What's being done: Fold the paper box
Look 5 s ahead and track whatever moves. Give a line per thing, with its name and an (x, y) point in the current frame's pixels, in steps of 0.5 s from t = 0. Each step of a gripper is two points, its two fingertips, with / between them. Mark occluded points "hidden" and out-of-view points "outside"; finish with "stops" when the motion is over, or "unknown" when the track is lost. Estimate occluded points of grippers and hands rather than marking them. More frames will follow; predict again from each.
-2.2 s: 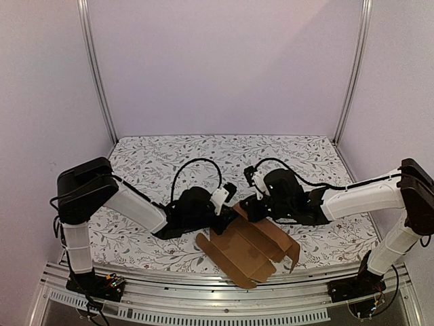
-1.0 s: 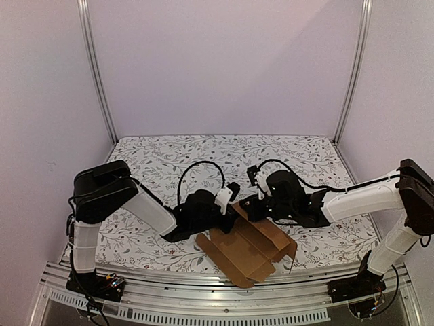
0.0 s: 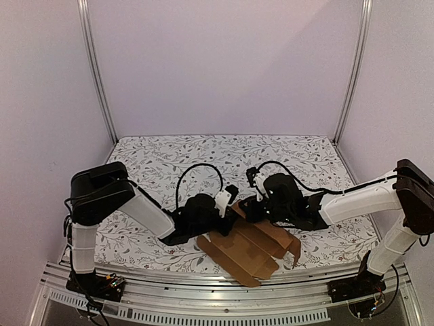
brown cardboard box: (249, 244) (249, 244) (248, 245) (248, 245) (247, 245) (246, 246) (247, 244) (242, 237) (234, 231) (231, 233) (230, 236)
robot's left gripper: (236, 210)/(240, 213) (237, 212)/(238, 212) (235, 212)/(236, 213) (235, 213)/(236, 214) (234, 213)/(236, 215) (232, 213)/(238, 217) (234, 214)/(235, 215) (225, 208)/(226, 209) (209, 208)/(210, 208) (201, 215)/(202, 215) (201, 217)/(202, 217)
robot's right gripper: (240, 205)/(240, 205) (239, 206)/(239, 206) (241, 206)/(241, 206) (240, 204)/(240, 204) (231, 204)/(231, 204) (232, 205)/(232, 205) (232, 206)/(232, 206) (246, 208)/(252, 206) (270, 207)/(270, 207) (273, 215)/(273, 215) (266, 215)/(266, 215)

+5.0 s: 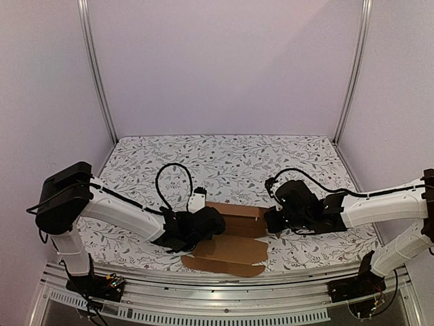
brown cardboard box: (230, 236) (232, 237) (234, 236) (235, 230) (232, 219) (235, 213) (235, 208) (236, 208) (234, 212) (230, 214) (227, 219)
robot's left gripper: (201, 217)/(202, 217) (203, 218)/(204, 219) (208, 220)/(209, 220) (208, 215)/(209, 215) (201, 208)/(202, 208) (207, 205)/(208, 205) (212, 203)/(213, 203) (214, 202)/(215, 202) (211, 204)/(211, 203) (205, 200)/(206, 200) (201, 200)/(202, 200)
robot's right gripper: (266, 215)/(266, 215) (258, 215)/(258, 215) (257, 208)/(257, 208) (268, 202)/(268, 202) (282, 207)/(282, 207) (275, 207)/(275, 207) (264, 199)/(264, 199) (260, 196)/(260, 196) (259, 201)/(259, 200) (281, 208)/(284, 205) (282, 203)/(289, 193)

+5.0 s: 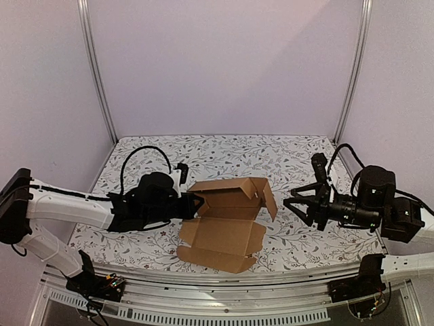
brown cardboard box: (227, 219) (224, 224) (220, 224) (212, 221) (212, 219) (213, 219) (213, 219) (213, 218) (213, 218) (214, 223) (214, 236)
robot's left gripper: (201, 200)/(202, 200) (201, 201)/(202, 202) (197, 200)/(198, 200) (187, 200)/(188, 200) (185, 200)/(186, 200) (184, 200)/(185, 200) (182, 201)/(184, 201) (181, 202)/(184, 202) (174, 204)/(188, 202) (174, 206)/(191, 207) (194, 194)/(203, 196)
robot's right gripper: (283, 202)/(290, 193) (266, 215)/(272, 203) (252, 215)/(260, 205) (238, 213)/(248, 203) (235, 206)/(245, 199) (233, 203)/(244, 196) (240, 195)/(241, 194) (238, 194)/(239, 194) (235, 192)/(236, 191) (236, 196)/(237, 196) (225, 207)/(225, 206)

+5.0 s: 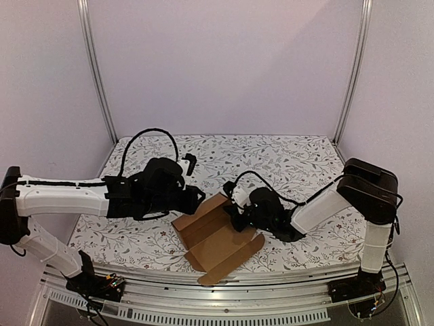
brown cardboard box: (214, 236) (211, 242) (212, 243) (212, 243) (212, 243) (212, 243) (213, 243) (213, 244) (214, 249) (218, 245) (237, 239)
robot's left gripper: (197, 194)/(204, 196) (222, 194)/(223, 194) (223, 200)/(223, 200) (223, 200)/(224, 200) (225, 202)/(225, 202) (227, 203)/(227, 204) (228, 203)/(228, 203) (226, 203)/(228, 204) (208, 198)/(217, 200) (190, 207)/(200, 209) (183, 218)/(193, 219)
robot's right gripper: (225, 207)/(225, 207) (220, 207)/(220, 207) (220, 212)/(222, 210) (220, 214)/(225, 209) (220, 211)/(221, 209) (220, 213)/(222, 211) (221, 216)/(224, 213) (223, 214)/(223, 214) (219, 218)/(219, 218) (213, 214)/(213, 214) (222, 212)/(222, 211)

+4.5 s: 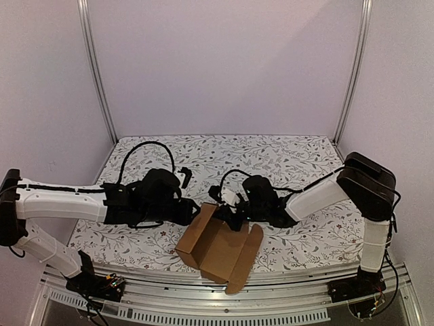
brown cardboard box: (218, 244) (238, 238) (265, 232) (264, 233) (264, 233) (264, 233) (264, 233) (270, 237) (267, 223) (260, 218) (252, 215)
robot's left gripper: (189, 208)/(199, 210) (182, 218)/(193, 220) (178, 220)/(189, 222) (177, 221)/(188, 223) (187, 221)/(199, 223) (206, 218)/(219, 221) (209, 219)/(221, 222) (203, 220)/(215, 223) (188, 213)/(201, 216) (175, 207)/(190, 211) (193, 202)/(208, 209)
robot's right gripper: (213, 215)/(213, 214) (223, 211)/(223, 211) (249, 215)/(249, 215) (251, 223)/(249, 213) (251, 200)/(253, 184) (285, 185)/(300, 171) (282, 203)/(295, 196) (283, 209)/(288, 207) (269, 191)/(269, 191) (254, 188)/(254, 188) (242, 188)/(242, 188)

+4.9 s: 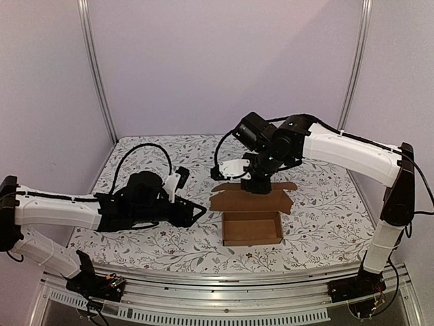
brown cardboard box: (252, 215) (249, 218) (247, 220) (246, 220) (244, 219) (239, 217) (238, 217) (236, 218) (235, 217) (239, 219) (239, 220)
robot's left gripper: (190, 203)/(205, 210) (206, 198)/(218, 205) (212, 200)/(216, 203) (213, 201)/(214, 202) (209, 204)/(210, 204) (205, 203)/(205, 203) (203, 203)/(204, 203) (203, 203)/(203, 203) (202, 202)/(202, 202) (206, 206)/(207, 206) (207, 208)/(208, 208)
robot's right gripper: (243, 188)/(243, 188) (238, 191)/(238, 191) (237, 192)/(237, 192) (237, 193)/(237, 193) (237, 194)/(238, 182) (273, 190)/(282, 174) (269, 195)/(279, 188) (268, 200)/(271, 198) (267, 204)/(267, 204) (270, 206)/(270, 206) (269, 207)/(269, 207)

